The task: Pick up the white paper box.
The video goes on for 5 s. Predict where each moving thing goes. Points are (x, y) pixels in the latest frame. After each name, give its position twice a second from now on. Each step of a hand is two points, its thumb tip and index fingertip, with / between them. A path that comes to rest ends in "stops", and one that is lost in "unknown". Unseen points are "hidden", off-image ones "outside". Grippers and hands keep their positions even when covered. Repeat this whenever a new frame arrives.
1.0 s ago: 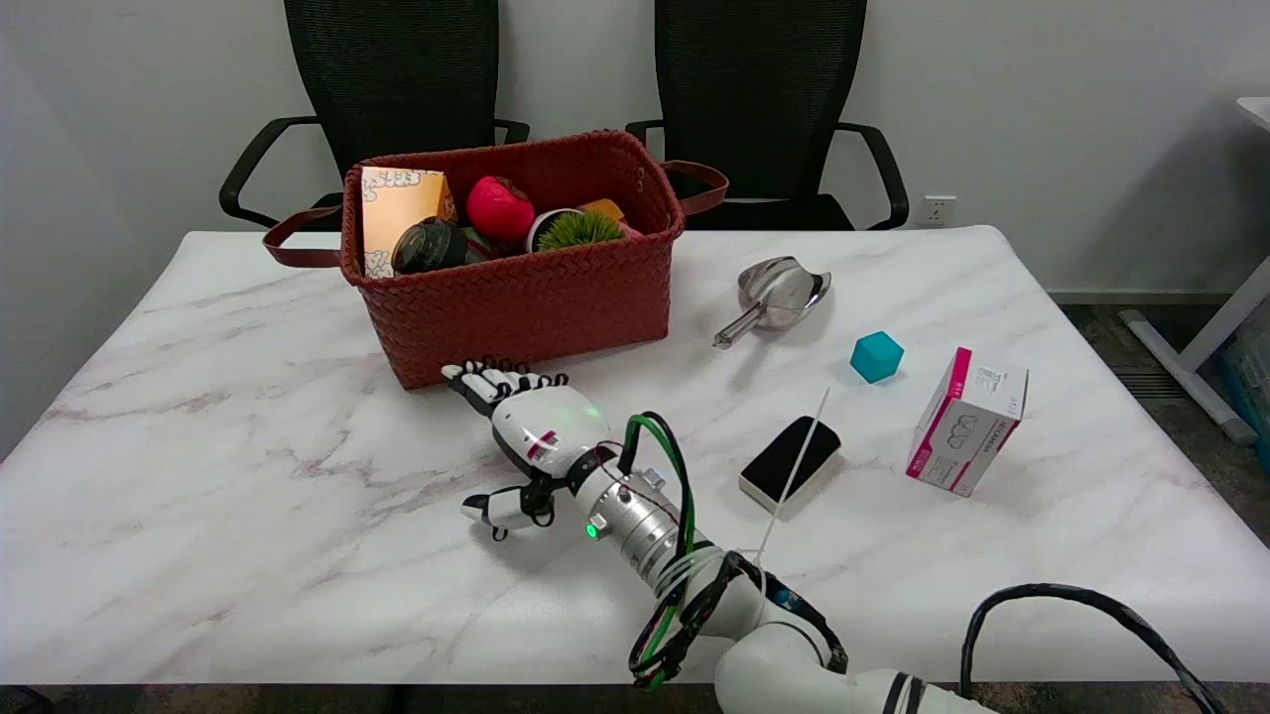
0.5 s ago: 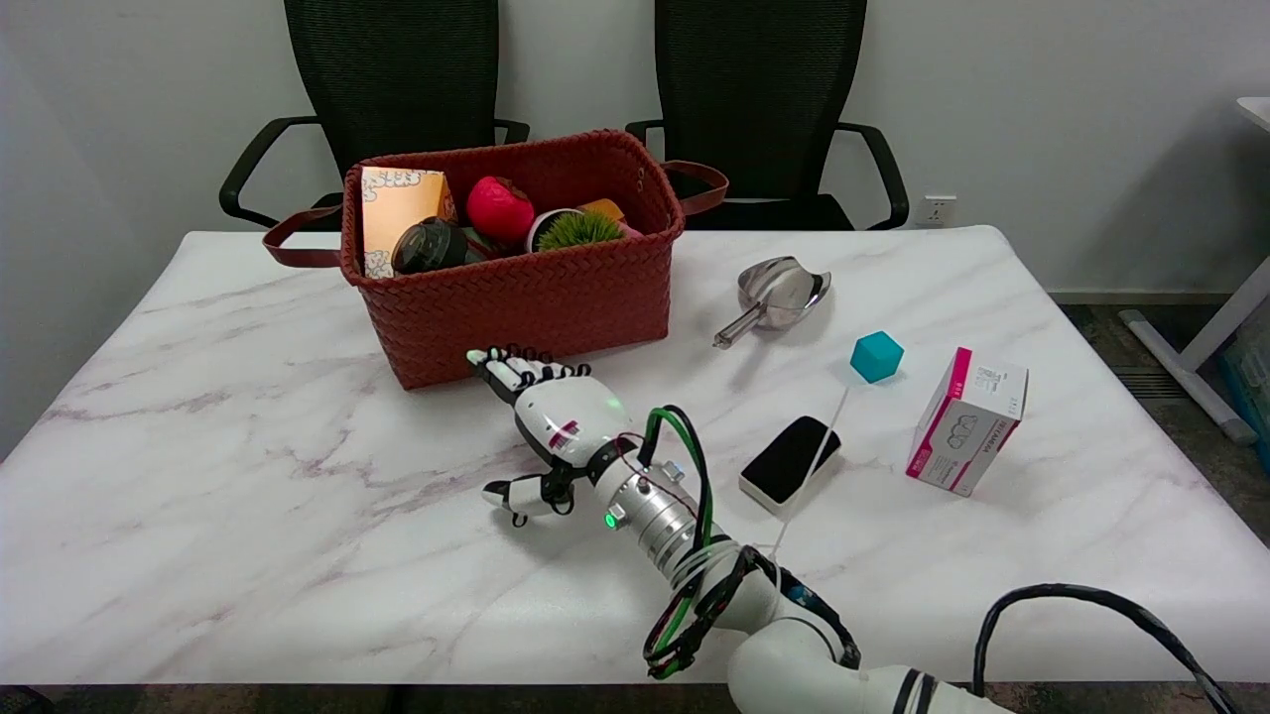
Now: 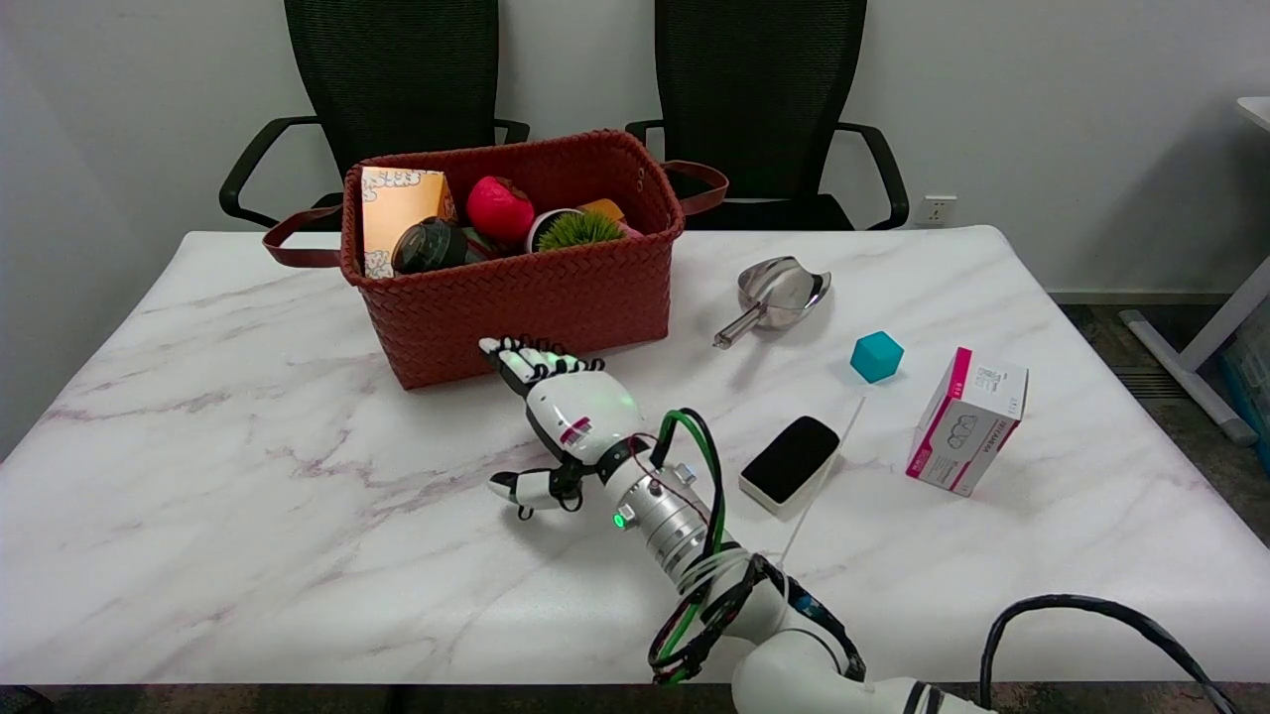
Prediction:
five-fingered robot hand: (492, 482)/(480, 343) (519, 432)/(533, 284) (565, 380)/(615, 227) (633, 347)/(716, 199) (682, 347)/(808, 198) (748, 332)/(928, 205) (834, 309)/(1030, 225) (900, 312)/(1089, 258) (966, 315)/(1149, 292) (950, 337)/(1133, 314) (933, 358)/(1117, 337)

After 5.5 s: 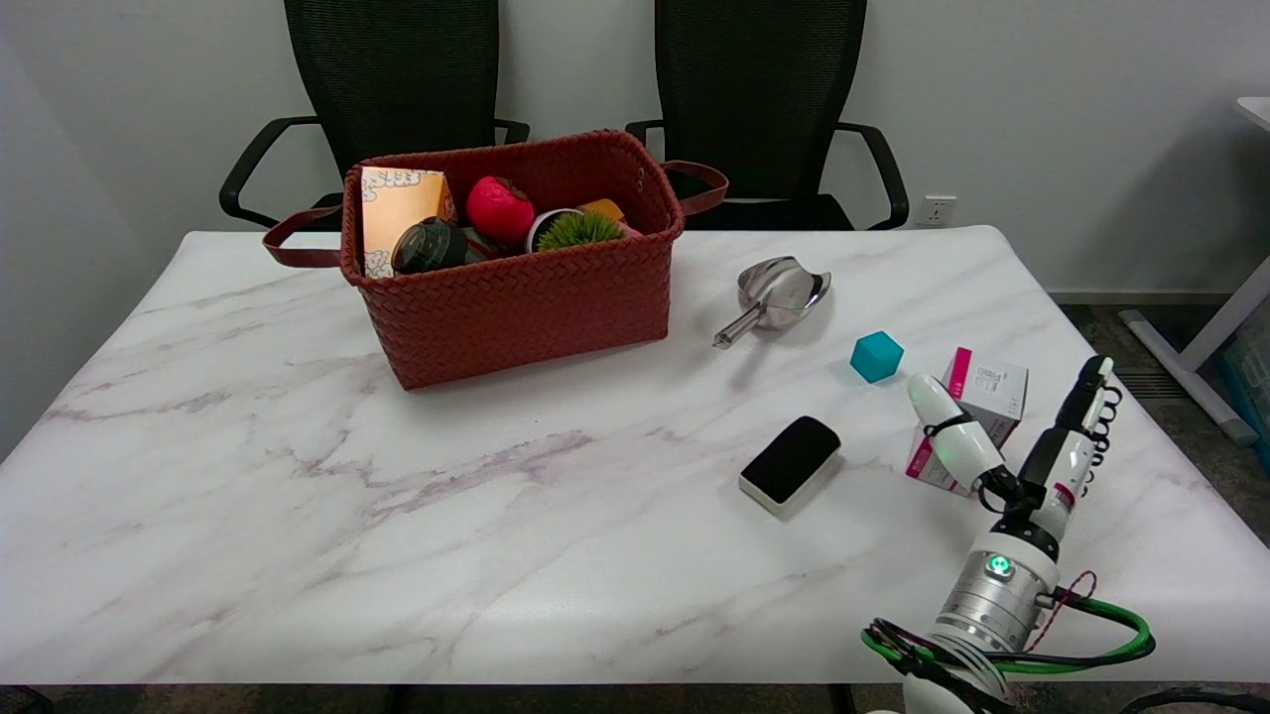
white and pink paper box: (968, 420) (968, 420) (968, 420) (968, 420) (969, 420) (969, 418) (963, 417) (957, 418) (951, 400) (946, 369) (943, 351)
five-fingered robot hand: (917, 379)/(1101, 359) (912, 383)/(1086, 366) (907, 387)/(1070, 373) (904, 390)/(1057, 378) (908, 386)/(1054, 376) (910, 381)/(1051, 375) (901, 375)/(1027, 375) (902, 375)/(1015, 378) (899, 359)/(1007, 359) (893, 332)/(1003, 325) (889, 315)/(1000, 305)

